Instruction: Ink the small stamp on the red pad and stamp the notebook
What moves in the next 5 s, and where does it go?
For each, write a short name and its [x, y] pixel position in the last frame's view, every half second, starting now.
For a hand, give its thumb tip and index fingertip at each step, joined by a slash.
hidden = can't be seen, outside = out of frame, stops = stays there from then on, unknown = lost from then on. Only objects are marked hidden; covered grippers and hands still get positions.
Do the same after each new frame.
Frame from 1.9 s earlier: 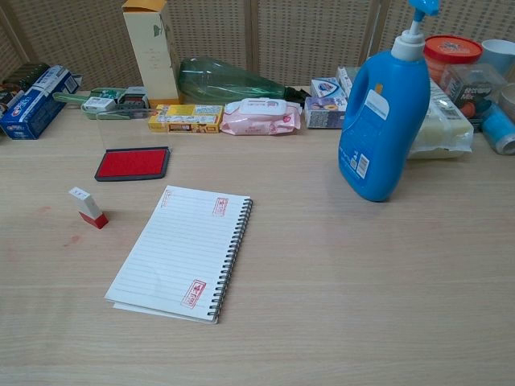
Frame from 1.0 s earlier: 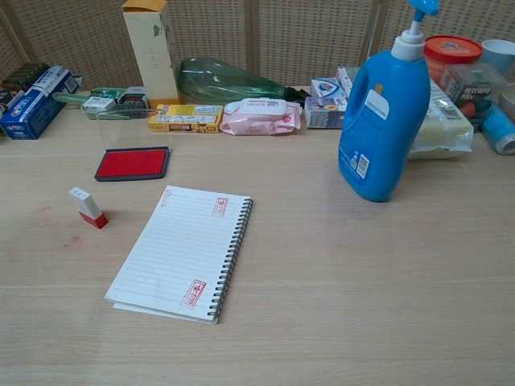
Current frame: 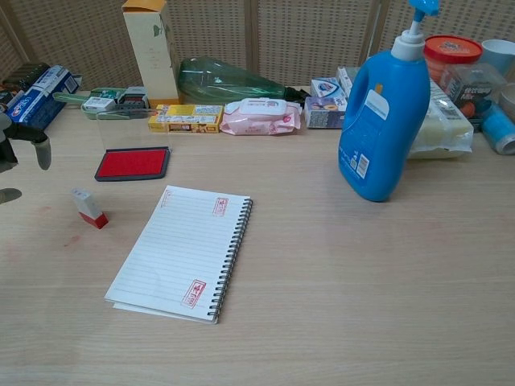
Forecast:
small white and red stamp: [89, 207] [89, 207] [89, 207] [89, 207] [90, 207] [89, 207] [90, 193] [88, 155] [101, 147] [111, 143] [114, 149]
grey robot hand: [19, 193]/[45, 167] [46, 199]/[68, 180] [61, 200]/[82, 182] [70, 202]/[91, 186] [76, 201]/[95, 187] [75, 199]/[86, 193] [73, 188]/[84, 183] [71, 149]/[82, 143] [86, 140]/[97, 136] [99, 136]/[109, 134] [103, 141]/[114, 139]

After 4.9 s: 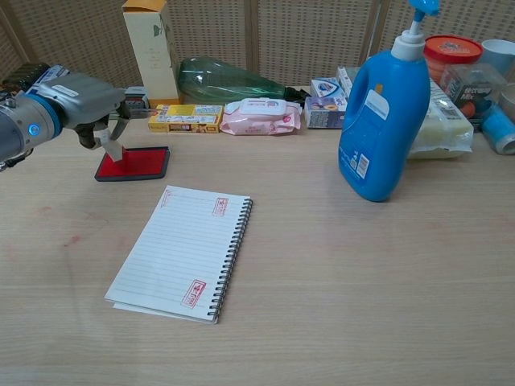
small white and red stamp: [113, 148] [117, 151] [119, 140] [123, 134] [136, 158] [151, 182] [165, 188] [173, 188] stops
grey robot hand: [102, 141]/[113, 138] [108, 144]/[118, 142] [109, 131]/[119, 129] [111, 124]/[123, 122] [123, 146]/[136, 145] [139, 169]/[152, 170] [155, 175]/[168, 177] [164, 176]/[176, 179] [165, 181]/[177, 184] stops

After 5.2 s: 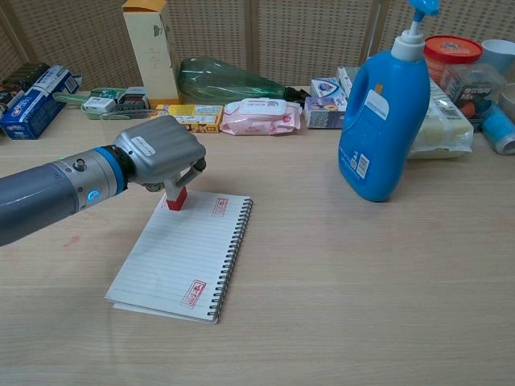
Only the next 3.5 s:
small white and red stamp: [175, 190] [160, 165] [103, 120] [76, 164] [76, 199] [86, 201] [91, 202] [93, 202]
grey robot hand: [166, 183]/[179, 186] [147, 155]/[161, 156] [86, 108]/[103, 109] [62, 153]/[77, 154] [64, 188]/[78, 190] [70, 191]/[81, 187] [68, 178]/[78, 174] [27, 119]/[41, 112]

